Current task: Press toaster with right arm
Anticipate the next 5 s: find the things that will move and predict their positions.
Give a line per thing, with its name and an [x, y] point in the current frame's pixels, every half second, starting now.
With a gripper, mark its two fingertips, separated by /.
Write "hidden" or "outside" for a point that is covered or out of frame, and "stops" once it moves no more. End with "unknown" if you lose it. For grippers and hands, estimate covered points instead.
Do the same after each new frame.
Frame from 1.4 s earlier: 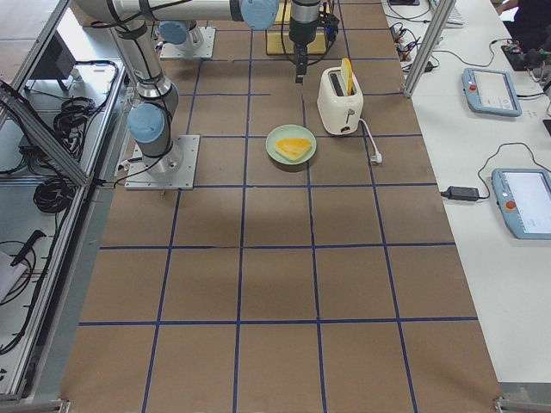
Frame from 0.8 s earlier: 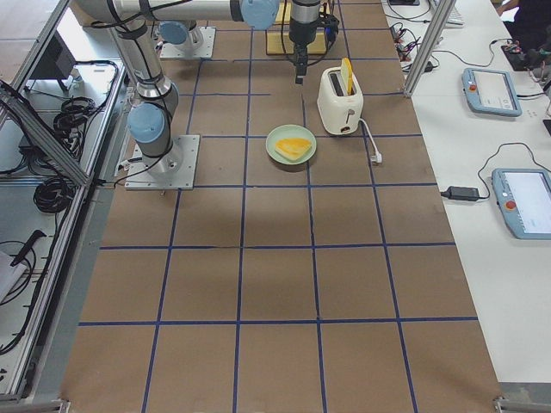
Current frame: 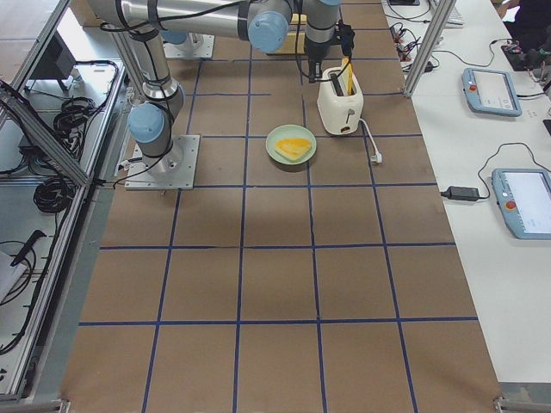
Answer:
black robot gripper: [311, 83]/[313, 83] [327, 91]/[329, 91] [343, 100]/[345, 100] [351, 105]/[354, 105] [350, 108]/[353, 108] [350, 111]/[352, 111] [349, 115]/[352, 115] [349, 119]/[352, 119] [349, 123]/[351, 123] [349, 106]/[351, 106] [349, 85]/[351, 85]

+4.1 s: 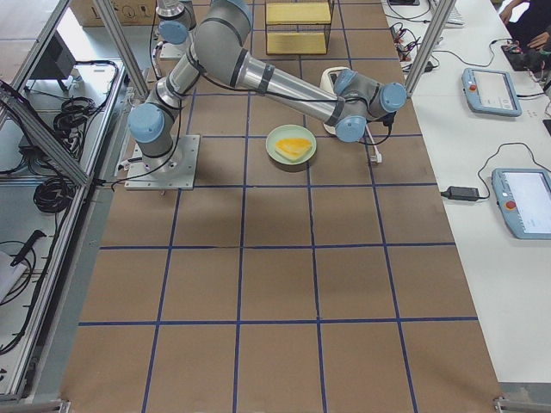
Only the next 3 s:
black robot gripper: [349, 124]/[351, 124] [349, 103]/[351, 103] [349, 83]/[351, 83] [344, 66]/[347, 66] [321, 64]/[323, 64] [309, 71]/[311, 71] [300, 78]/[303, 78]

